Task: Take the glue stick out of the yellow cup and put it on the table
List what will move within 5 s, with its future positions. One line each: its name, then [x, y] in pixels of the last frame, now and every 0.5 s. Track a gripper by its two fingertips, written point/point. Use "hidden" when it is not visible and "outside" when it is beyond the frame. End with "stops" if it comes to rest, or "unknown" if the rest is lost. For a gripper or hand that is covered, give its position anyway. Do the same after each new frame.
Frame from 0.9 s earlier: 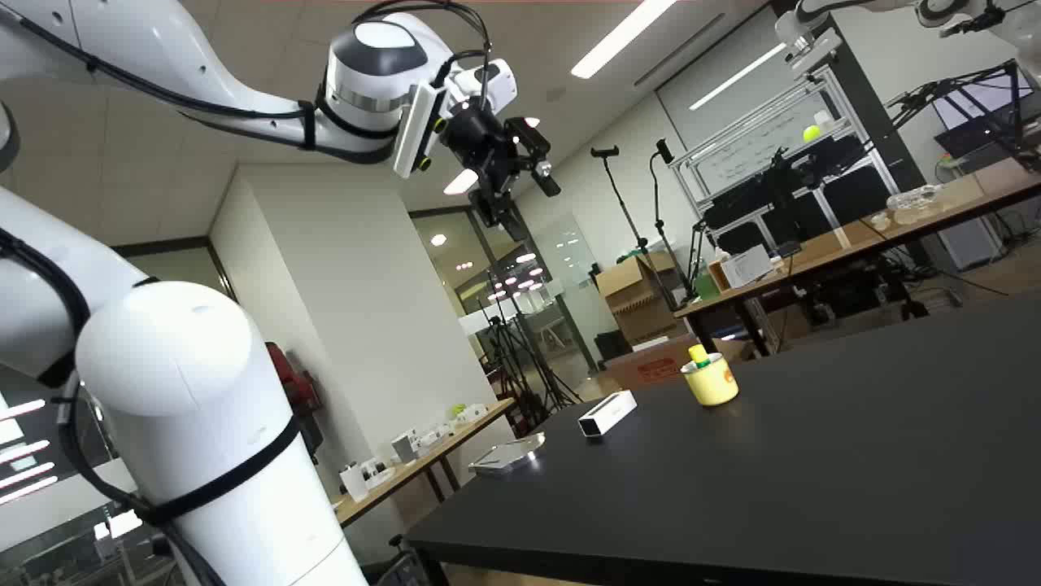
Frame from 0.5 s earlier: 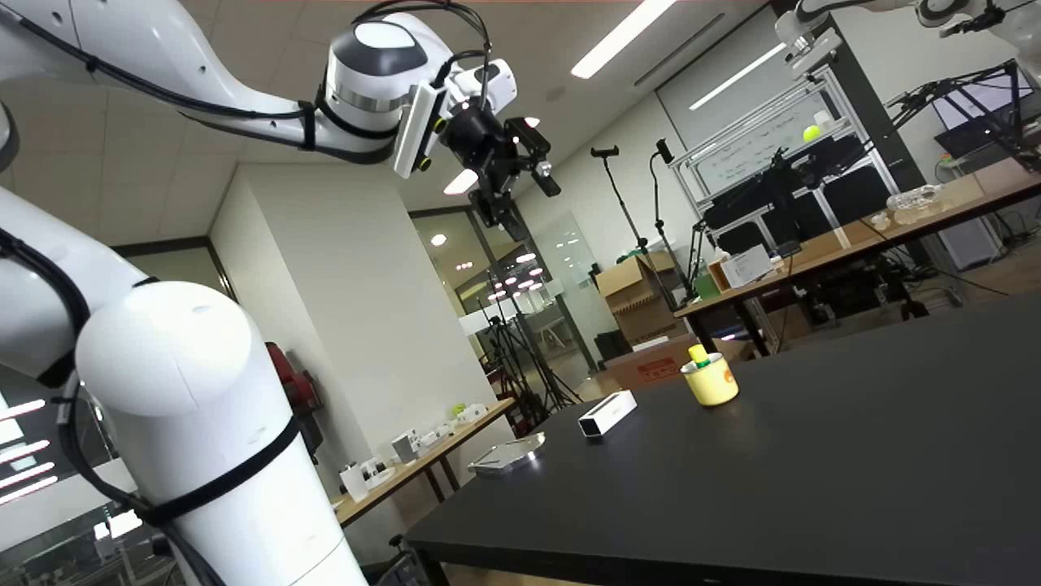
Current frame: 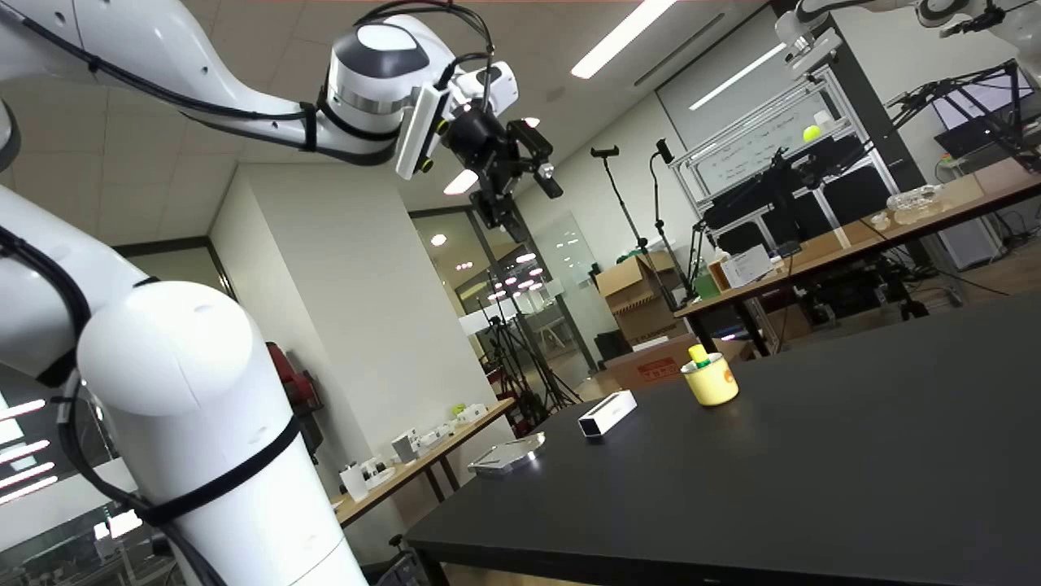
gripper: [559, 193]/[527, 236] [627, 215]/[588, 251] [649, 268]/[608, 290] [651, 267]/[610, 289] [658, 263]/[617, 286] [697, 246]/[658, 272] [693, 281]/[657, 301] [704, 310]/[667, 328] [715, 328]/[677, 344] [719, 337]/[681, 352] [714, 350]/[685, 361]

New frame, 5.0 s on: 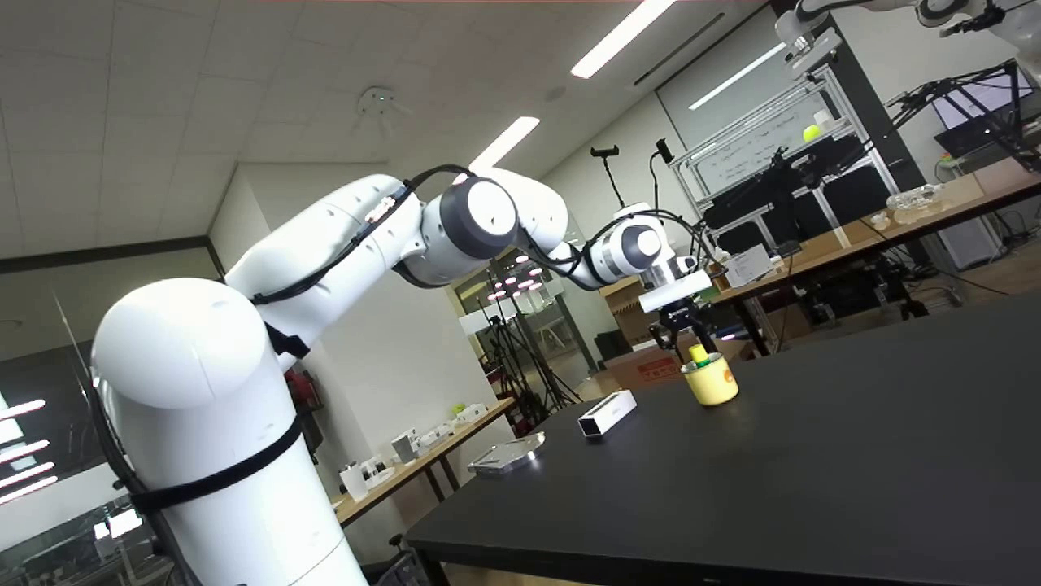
green and yellow glue stick: [708, 373] [705, 368] [693, 337] [680, 308] [672, 304] [674, 326] [681, 360] [687, 394] [698, 415] stops
gripper: [714, 350]/[685, 361] [707, 353]/[692, 359] [698, 325]/[684, 331] [680, 289]/[667, 296] [673, 282]/[659, 290] [669, 309]/[653, 316] [677, 353]/[660, 360] [688, 377]/[671, 383] [700, 393]/[683, 399] [704, 395]/[685, 402] [710, 378]/[667, 394]

